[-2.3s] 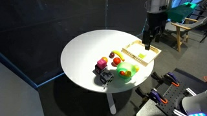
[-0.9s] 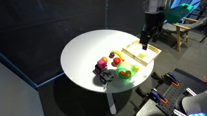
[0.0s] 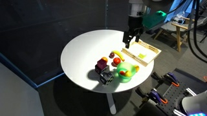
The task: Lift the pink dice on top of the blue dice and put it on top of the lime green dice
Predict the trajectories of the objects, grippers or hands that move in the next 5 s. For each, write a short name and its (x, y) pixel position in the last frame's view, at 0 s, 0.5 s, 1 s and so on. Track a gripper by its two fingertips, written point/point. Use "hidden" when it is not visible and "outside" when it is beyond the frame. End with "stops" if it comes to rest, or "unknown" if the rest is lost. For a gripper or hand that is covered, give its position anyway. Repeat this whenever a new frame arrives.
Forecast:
gripper: (137, 42)/(128, 48) (127, 45)/(118, 51) (120, 48)/(111, 54) (116, 52)/(107, 57) (114, 53)/(105, 58) (114, 53)/(105, 59) (114, 53)/(105, 59) (112, 54)/(103, 59) (110, 56)/(102, 61) (111, 58)/(102, 63) (109, 59)/(101, 64)

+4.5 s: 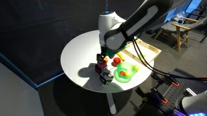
pink dice: (102, 64) (102, 64) (101, 64) (101, 64) (101, 64) (101, 64) (101, 64) (101, 64) (102, 64) (101, 62) (103, 56)
gripper: (111, 58)/(102, 63) (109, 59)/(101, 64) (108, 57)/(99, 62) (106, 55)/(97, 59) (105, 56)/(96, 61) (105, 58)/(96, 63) (105, 59)/(96, 64) (105, 61)/(98, 66) (104, 62)/(99, 65) (104, 60)/(99, 63) (105, 55)/(100, 58)

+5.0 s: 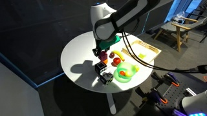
pink dice: (103, 56) (108, 53) (114, 51) (121, 48) (131, 46) (137, 44) (141, 45) (142, 47) stops
gripper: (105, 55)/(100, 58) (109, 52)/(104, 54) (115, 49)/(110, 52) (123, 48)/(118, 50) (134, 46)/(128, 48) (140, 44)/(134, 45) (144, 45)/(138, 46) (144, 48)/(139, 48) stops

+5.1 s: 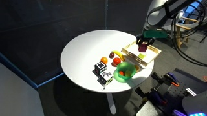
pink dice: (143, 48) (144, 46) (145, 46) (147, 46) (147, 48) (146, 49) (145, 49) stops
gripper: (145, 49)/(139, 49) (146, 48)/(140, 47) (147, 46)/(142, 46) (149, 47)/(144, 48) (149, 48)/(144, 49) (148, 49)/(143, 50) (147, 50)/(143, 50) (147, 49)/(143, 50) (147, 50)/(143, 51) (149, 50)/(141, 51) (150, 48)/(142, 49)

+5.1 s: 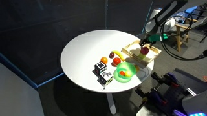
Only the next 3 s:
gripper: (150, 48)/(142, 49) (151, 45)/(142, 46) (152, 44)/(143, 45) (150, 41)/(141, 42) (148, 38)/(139, 40) (151, 36)/(141, 39) (154, 33)/(144, 36)

